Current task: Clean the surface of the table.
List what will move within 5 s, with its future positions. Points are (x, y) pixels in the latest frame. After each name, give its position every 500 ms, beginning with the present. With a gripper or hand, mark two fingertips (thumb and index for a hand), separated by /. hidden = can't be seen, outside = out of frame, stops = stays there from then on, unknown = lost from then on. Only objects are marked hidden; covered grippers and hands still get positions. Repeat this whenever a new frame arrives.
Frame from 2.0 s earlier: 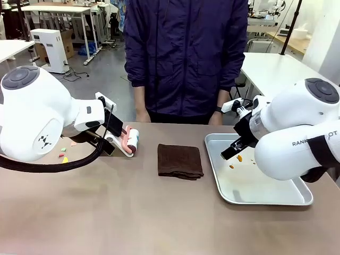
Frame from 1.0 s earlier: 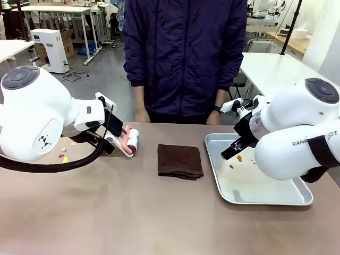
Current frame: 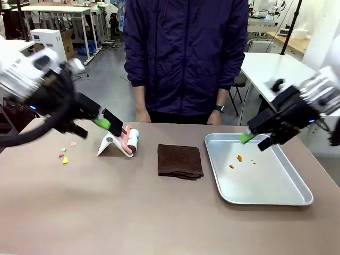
hand on the left: (148, 126)/(144, 133) (149, 126)/(145, 133) (149, 126)/(146, 133) (151, 126)/(147, 133) (152, 126)/(148, 133) (152, 126)/(148, 133) (149, 126)/(146, 133) (146, 126)/(142, 133) (154, 126)/(150, 133) (155, 126)/(152, 133) (148, 126)/(144, 133)
robot's left gripper: (104, 124)/(86, 133) (7, 104)/(2, 125) outside outside outside (19, 88)/(18, 112) (62, 89)/(55, 109) (99, 104)/(86, 120) (110, 109)/(94, 123) (112, 111)/(95, 125) (113, 112)/(97, 125)
robot's right gripper: (261, 148)/(244, 138) (316, 134)/(308, 112) outside outside outside (309, 121)/(301, 100) (244, 121)/(229, 108) (211, 145)/(191, 137) (197, 158)/(175, 150) (198, 158)/(176, 151) (200, 160)/(178, 156)

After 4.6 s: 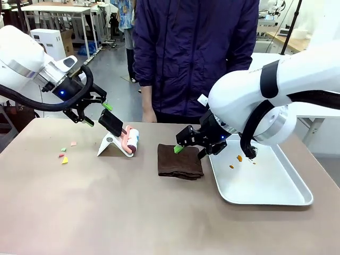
pink lint roller with black handle: (121, 132) (121, 132) (121, 132) (121, 132) (121, 132) (121, 132) (122, 132) (122, 131) (127, 119) (110, 109) (55, 103)
brown cloth: (180, 161) (180, 161) (180, 161) (180, 161) (180, 161) (180, 161) (179, 161) (178, 161) (177, 156) (175, 127) (224, 134)
hand on the left: (155, 126)/(151, 133) (147, 126)/(142, 133) stops
hand on the right: (214, 129)/(217, 135) (207, 129)/(211, 135) stops
robot's left gripper: (112, 111)/(95, 125) (114, 112)/(98, 125) (118, 116)/(101, 129) (119, 116)/(102, 129) (119, 119)/(102, 131) (116, 124)/(111, 128) (117, 122)/(112, 126) (117, 122)/(113, 125) (119, 112)/(116, 115) (101, 99)/(98, 104) (31, 95)/(33, 102)
robot's right gripper: (198, 158)/(176, 151) (199, 161)/(177, 157) (197, 159)/(175, 158) (200, 160)/(178, 160) (202, 160)/(180, 159) (191, 161)/(187, 161) (190, 160)/(183, 159) (187, 160)/(184, 159) (183, 151)/(181, 150) (178, 114)/(177, 111) (234, 121)/(235, 118)

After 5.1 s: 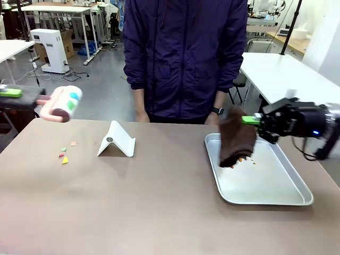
pink lint roller with black handle: (42, 101) (33, 112) (24, 123) (20, 127) (20, 127) (20, 127) (20, 127) (20, 130) (19, 136) (18, 140) (21, 143)
brown cloth: (236, 137) (260, 138) (284, 138) (293, 139) stops
hand on the left: (148, 127)/(144, 134) (148, 127)/(144, 134) (148, 127)/(144, 134) (148, 127)/(144, 134) (149, 118)/(146, 123) (112, 96)/(98, 100) (108, 105)/(89, 111) (107, 109)/(86, 115) stops
robot's left gripper: (15, 95)/(18, 102) outside outside outside outside outside outside outside outside outside outside
robot's right gripper: (245, 123)/(246, 120) (295, 124)/(296, 121) (300, 127)/(300, 125) stops

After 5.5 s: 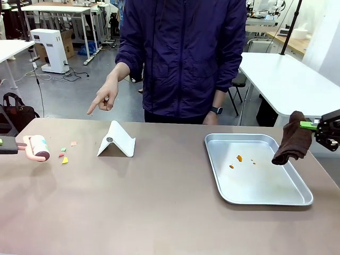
pink lint roller with black handle: (23, 147) (29, 151) (34, 152) (41, 152) (50, 151) (59, 148) (55, 140) (31, 121) (12, 134) (7, 137) (15, 135)
yellow paper scrap: (65, 160) (65, 160) (65, 160) (65, 160) hidden (71, 152) (73, 148) hidden hidden hidden hidden
green paper scrap: (63, 149) (63, 149) (63, 149) (63, 149) hidden hidden (71, 139) hidden hidden hidden hidden
red paper scrap: (61, 155) (61, 155) (61, 155) hidden hidden (71, 147) (73, 143) hidden hidden hidden hidden
hand on the left: (108, 109)/(87, 114) (107, 110)/(86, 115) (108, 112)/(91, 117) (122, 113)/(116, 115) (133, 126)/(129, 132) (130, 129)/(126, 136) (133, 127)/(128, 134) (138, 125)/(134, 132) (145, 126)/(141, 133) (147, 126)/(143, 133) (148, 126)/(144, 133)
hand on the right: (204, 129)/(208, 135) (203, 129)/(207, 135) (200, 129)/(203, 135) (196, 129)/(199, 135) (197, 129)/(201, 135) (200, 130)/(204, 137) (198, 129)/(202, 135) (199, 128)/(203, 134) (208, 122)/(211, 128) (216, 107)/(216, 112) outside
robot's left gripper: outside (12, 148)/(10, 154) (17, 148)/(15, 154) (24, 148)/(22, 153) (37, 147)/(34, 152) (46, 145)/(44, 149) (44, 137)/(42, 142) (6, 118)/(7, 124) outside outside outside

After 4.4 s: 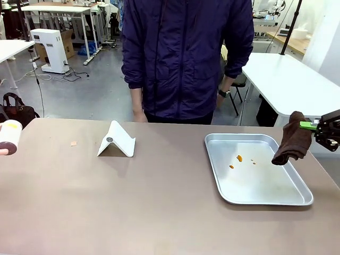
pink lint roller with black handle: (7, 138) (12, 136) (25, 132) (31, 136) (40, 138) (49, 141) (62, 139) (69, 136) (58, 120) (35, 136) (26, 149)
hand on the right: (216, 107)/(216, 112) outside outside outside outside (211, 127)/(215, 134) stops
robot's left gripper: outside outside (1, 128)/(1, 134) (12, 133)/(10, 138) (21, 137)/(19, 142) (33, 136)/(31, 141) (49, 133)/(46, 137) (58, 130)/(55, 135) (48, 114)/(46, 119) (12, 124)/(12, 129) outside

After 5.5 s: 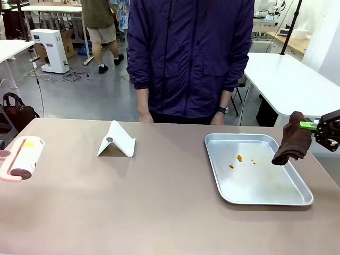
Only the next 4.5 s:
brown cloth: (293, 139) (293, 139) (294, 139) (280, 146) (274, 151) (263, 155) (252, 158) (244, 162) (237, 165) (252, 162)
robot's right gripper: (299, 128)/(300, 125) (299, 128)/(300, 125) (300, 128)/(301, 125) (283, 135)/(283, 132) (284, 141)/(282, 140) (269, 145)/(267, 144) (245, 152)/(243, 151) (226, 159)/(224, 158) (230, 165)/(228, 165) (247, 162)/(245, 161)

